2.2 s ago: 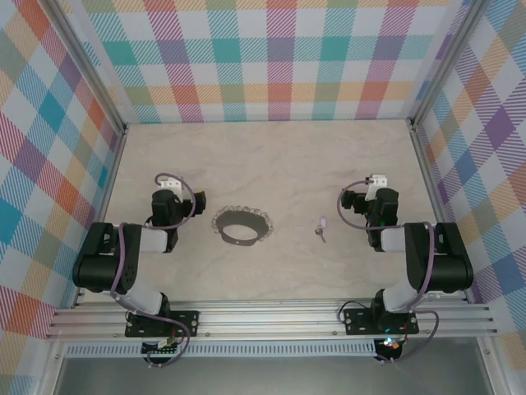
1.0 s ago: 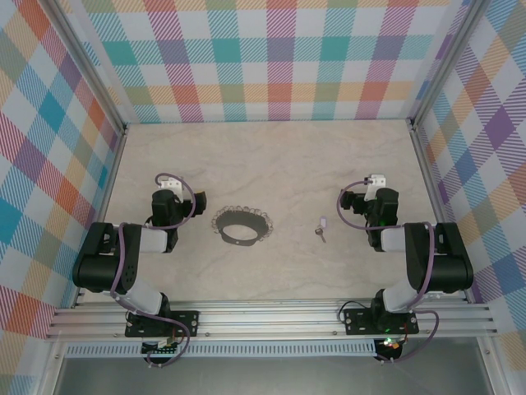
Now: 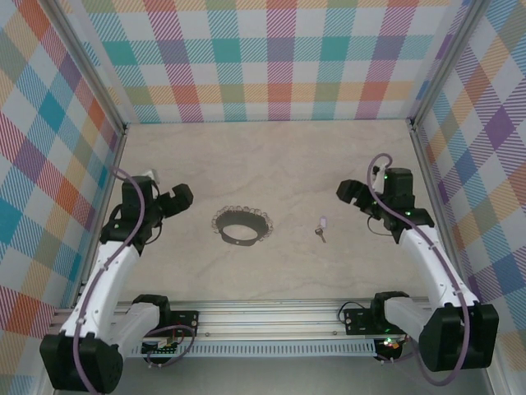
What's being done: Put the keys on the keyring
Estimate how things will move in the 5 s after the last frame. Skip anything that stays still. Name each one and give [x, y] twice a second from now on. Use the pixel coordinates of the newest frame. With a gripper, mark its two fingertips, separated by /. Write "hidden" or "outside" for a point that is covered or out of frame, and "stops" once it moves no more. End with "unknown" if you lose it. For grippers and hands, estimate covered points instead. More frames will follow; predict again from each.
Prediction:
robot's left gripper: [158, 203]/[185, 192] [171, 220]/[196, 208] [189, 219]/[213, 208] [194, 217]/[218, 208] stops
robot's right gripper: [340, 189]/[360, 198] [294, 234]/[313, 240] [275, 239]/[294, 244] [262, 238]/[278, 243] [263, 237]/[276, 241] [257, 240]/[266, 243] [256, 240]/[264, 242] stops

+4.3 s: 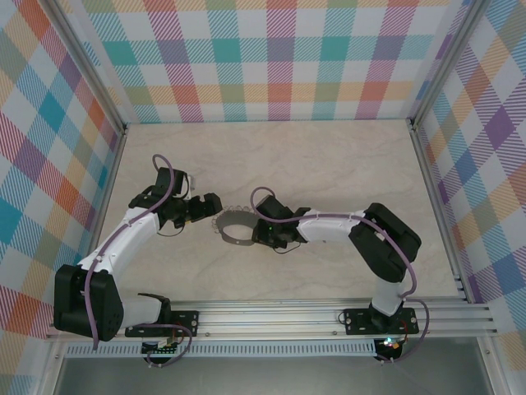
metal plate with keyrings: [242, 225] [242, 224] [242, 223] [242, 223] [242, 223] [242, 219] [250, 212] [281, 204] [272, 193] [274, 177] [276, 161]
robot's left gripper: [194, 217]/[218, 208] [194, 217]/[218, 208] [194, 216]/[218, 207] [194, 216]/[218, 207] [194, 216]/[218, 207] [188, 212]/[214, 202] [202, 193]/[225, 182] [224, 178]/[246, 169] [245, 151]/[260, 146] [261, 135]/[269, 134] [270, 131]/[276, 131]
robot's right gripper: [256, 238]/[262, 240] [255, 236]/[261, 237] [257, 234]/[264, 235] [260, 233]/[264, 234] [262, 233]/[262, 234] [262, 233]/[263, 233] [264, 204]/[264, 204] [278, 181]/[278, 181] [274, 165]/[274, 165] [278, 148]/[278, 148] [284, 137]/[284, 137]

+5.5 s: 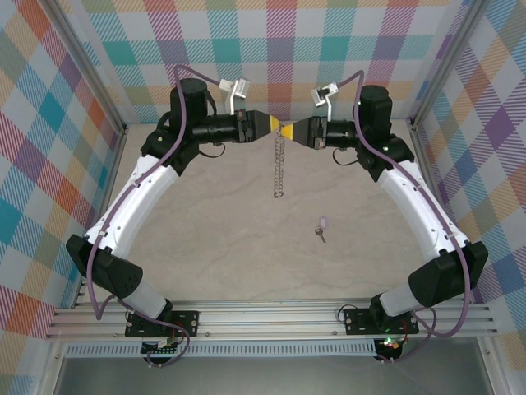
metal plate with keyrings: [279, 161] [283, 156] [279, 152] [279, 153] [284, 151] [288, 148] stops
robot's left gripper: [274, 125]/[279, 124] [275, 120]/[279, 119] [279, 115]/[282, 114] [281, 114]/[283, 113] [282, 119]/[283, 118] [273, 114]/[277, 113] [277, 114]/[280, 113] [282, 115]/[284, 114] [285, 114]/[287, 113] stops
robot's right gripper: [283, 131]/[283, 131] [286, 124]/[286, 124] [285, 120]/[285, 120] [285, 119]/[285, 119] [286, 117]/[286, 117] [290, 117]/[290, 117] stops

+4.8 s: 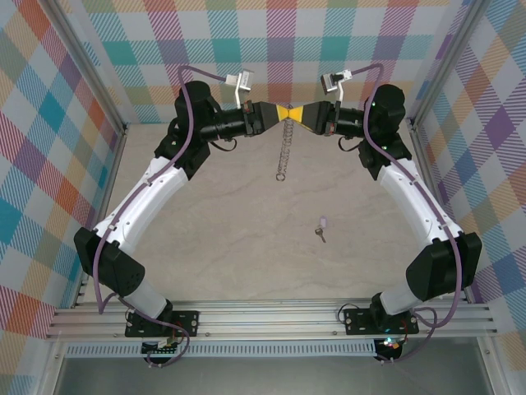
metal plate with keyrings: [286, 144] [293, 148] [300, 151] [308, 153] [298, 160] [290, 160] [291, 160] [293, 160] [295, 161] [297, 158] [303, 150]
robot's left gripper: [287, 114]/[288, 113] [287, 115]/[288, 114] [289, 118]/[289, 118] [293, 120]/[293, 120] [296, 126]/[296, 126] [299, 128]/[299, 128] [299, 128]/[299, 128] [299, 125]/[299, 126] [299, 125]/[299, 125] [297, 120]/[298, 121] [279, 98]/[288, 96]
robot's right gripper: [290, 114]/[290, 114] [290, 114]/[290, 114] [291, 115]/[291, 116] [314, 111]/[315, 116] [313, 119]/[313, 120] [305, 122]/[306, 123] [303, 124]/[303, 124] [303, 124]/[303, 124] [301, 126]/[301, 126] [300, 123]/[300, 123] [307, 114]/[307, 114]

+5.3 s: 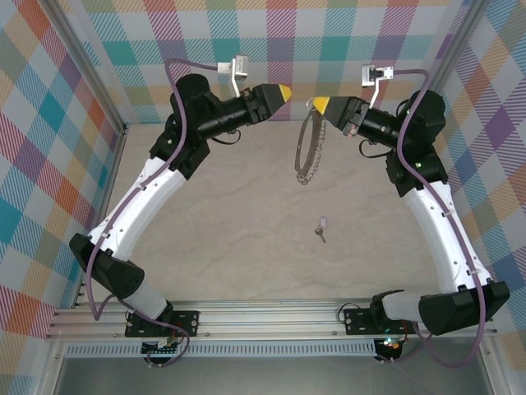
metal plate with keyrings: [311, 143] [304, 129] [301, 127] [308, 134] [308, 132] [313, 138] [306, 143] [300, 142] stops
robot's left gripper: [284, 95]/[290, 92] [297, 98]/[302, 95] [302, 94]/[305, 92] [305, 95]/[308, 93] [308, 97]/[309, 96] [310, 105]/[310, 105] [309, 116]/[309, 116] [311, 113]/[311, 113] [308, 103]/[308, 103] [297, 105]/[297, 105] [294, 108]/[294, 108]
robot's right gripper: [315, 101]/[315, 101] [313, 96]/[313, 96] [312, 94]/[312, 94] [311, 94]/[311, 94] [311, 93]/[311, 93] [337, 88]/[340, 94] [337, 103]/[339, 105] [324, 113]/[325, 114] [331, 116]/[335, 121] [333, 178]/[341, 188] [330, 214]/[337, 221]

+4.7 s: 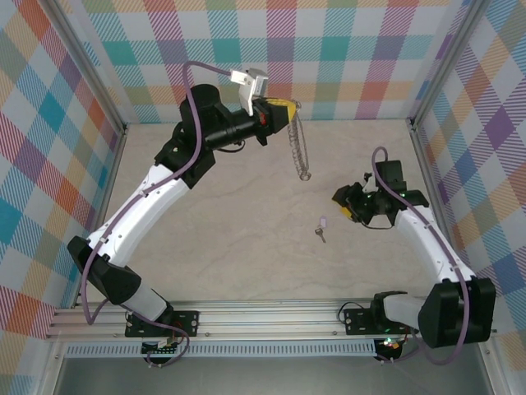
robot's right gripper: [333, 200]/[340, 208] [325, 222]/[333, 229] [319, 221]/[327, 226] [319, 222]/[324, 226] [318, 222]/[323, 225] [317, 223]/[322, 227] [319, 225]/[320, 225] [318, 217]/[326, 222] [316, 223]/[324, 225] [316, 226]/[321, 227] [315, 227]/[320, 228]

